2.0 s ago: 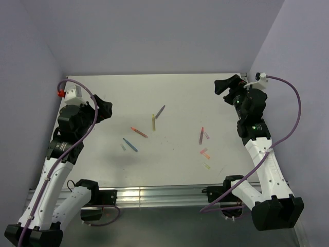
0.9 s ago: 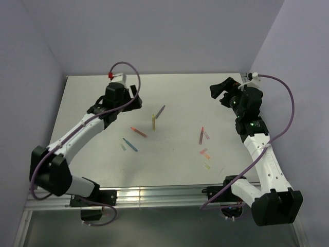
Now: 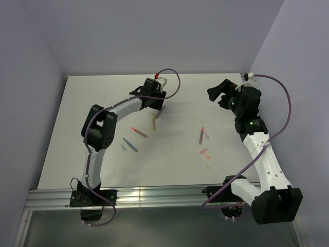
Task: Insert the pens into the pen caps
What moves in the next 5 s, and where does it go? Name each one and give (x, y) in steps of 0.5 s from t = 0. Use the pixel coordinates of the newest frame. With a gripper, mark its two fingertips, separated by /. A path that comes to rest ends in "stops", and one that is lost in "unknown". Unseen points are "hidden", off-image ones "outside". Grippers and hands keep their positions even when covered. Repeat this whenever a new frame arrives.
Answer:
purple pen: (160, 112) (160, 112) (159, 112) (159, 112) (160, 100) (160, 89) (162, 90) (168, 92) (172, 93) (173, 94) (176, 93)
yellow pen: (154, 122) (153, 122) (152, 122) (151, 122) (147, 123) (143, 123) stops
robot's left gripper: (154, 104)/(162, 107) (158, 107)/(164, 110) (159, 108)/(163, 110) (162, 108)/(162, 108) (163, 106)/(163, 106) (161, 82)/(162, 82) (162, 86)/(163, 86) (168, 84)/(168, 84) (172, 86)/(172, 86) (174, 86)/(174, 86) (175, 86)/(175, 86)
robot's right gripper: (209, 90)/(222, 96) (209, 90)/(221, 96) (209, 91)/(221, 97) (209, 91)/(221, 96) (208, 91)/(220, 97) (194, 95)/(205, 98) (174, 99)/(183, 99) (165, 100)/(172, 100) (164, 100)/(169, 99) stops

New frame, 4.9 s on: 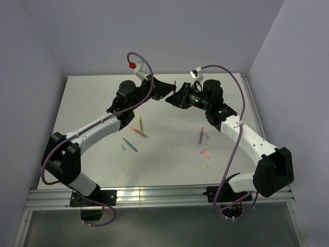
purple pen: (174, 94) (193, 89) (211, 85) (215, 85) (214, 86) (211, 88) (208, 88) (208, 89) (214, 89) (224, 85) (227, 81)
robot's left gripper: (175, 86)/(175, 86) (166, 87)/(177, 85) (150, 82)/(165, 79) (161, 103)/(176, 101) (169, 110)/(185, 110) (178, 117)/(191, 119) (179, 119)/(191, 121) (180, 119)/(192, 121) (182, 121)/(193, 123) (195, 123)/(204, 130) (202, 123)/(208, 132)
robot's right gripper: (166, 99)/(167, 99) (171, 98)/(171, 98) (205, 88)/(206, 88) (207, 90)/(208, 90) (206, 91)/(207, 91) (202, 93)/(203, 93) (198, 94)/(199, 94) (198, 94)/(199, 94) (203, 93)/(204, 93) (216, 88)/(217, 89) (218, 84)/(219, 85)

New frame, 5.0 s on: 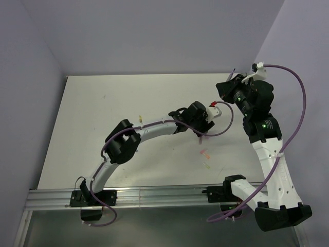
pink pen with red tip: (202, 136) (202, 136) (202, 136) (200, 136) (197, 135) (189, 134) (179, 131) hidden hidden (152, 123) (148, 122)
robot's left gripper: (202, 125)/(207, 133) (211, 123)/(218, 126) (205, 131)/(212, 132) (204, 132)/(211, 134) (203, 134)/(210, 135) (204, 134)/(209, 135) (204, 134)/(207, 134) (195, 132)/(197, 133) (183, 126)/(185, 127) (177, 131)/(179, 132) (175, 131)/(179, 133)

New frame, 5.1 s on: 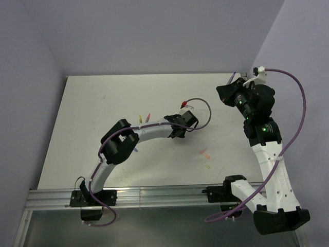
purple pen: (228, 84) (228, 84) (219, 87) (195, 99) (175, 111) (167, 112) (164, 111) (164, 110) stops
translucent purple pen cap: hidden hidden hidden (157, 87) (155, 86) (158, 88) (161, 90) (162, 91) stops
robot's left gripper: (175, 131)/(179, 133) (176, 132)/(178, 133) (164, 113)/(166, 113) (151, 80)/(152, 79) (155, 82)/(155, 82) (157, 83)/(157, 83) (162, 87)/(162, 87) stops
robot's right gripper: (219, 87)/(220, 88) (218, 87)/(219, 88) (214, 88)/(215, 89) (183, 108)/(184, 108) (165, 119)/(166, 119) (158, 119)/(159, 119) (156, 118)/(156, 117) stops

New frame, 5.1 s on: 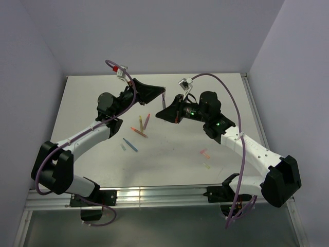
purple pen: (164, 108) (164, 105) (162, 106) (161, 107) (163, 100) (169, 84) (166, 89) (161, 99) (158, 104) (156, 105) (155, 107)
translucent purple pen cap: (164, 92) (164, 93) (162, 94) (160, 96) (163, 89) (170, 74) (167, 78) (161, 88) (157, 93) (154, 94) (153, 97)
robot's left gripper: (164, 88)/(164, 89) (164, 89)/(165, 90) (160, 90)/(161, 90) (161, 94)/(162, 95) (160, 94)/(161, 95) (172, 117)/(172, 117) (147, 98)/(154, 102) (143, 78)/(151, 81) (154, 85)/(159, 89) (157, 87)/(159, 89) (158, 89)/(158, 89)
robot's right gripper: (156, 115)/(156, 114) (156, 111)/(156, 111) (153, 111)/(153, 110) (154, 114)/(154, 114) (153, 112)/(154, 112) (159, 87)/(159, 87) (162, 94)/(163, 93) (151, 111)/(151, 110) (149, 114)/(150, 113) stops

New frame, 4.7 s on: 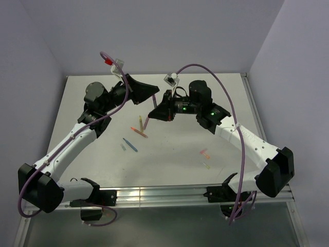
purple pen: (155, 105) (155, 108) (157, 109) (158, 107) (159, 104) (160, 103) (162, 102) (163, 99) (166, 98) (165, 94) (166, 94)
translucent purple pen cap: (154, 95) (153, 98) (155, 99) (155, 96) (156, 94) (157, 93) (159, 91) (161, 88) (164, 87) (164, 84) hidden
robot's left gripper: (158, 88)/(158, 88) (158, 92)/(158, 92) (160, 93)/(160, 94) (159, 90)/(160, 90) (159, 89)/(159, 89) (159, 89)/(160, 89) (164, 86)/(164, 86) (165, 82)/(166, 82) (171, 84)/(171, 84) (168, 78)/(169, 78) (168, 81)/(169, 81)
robot's right gripper: (148, 115)/(149, 115) (149, 118)/(150, 117) (151, 118)/(152, 118) (153, 114)/(153, 114) (153, 113)/(154, 113) (154, 112)/(155, 111) (155, 107)/(156, 106) (155, 102)/(156, 102) (160, 94)/(162, 93) (169, 90)/(175, 87) (184, 86)/(192, 85)

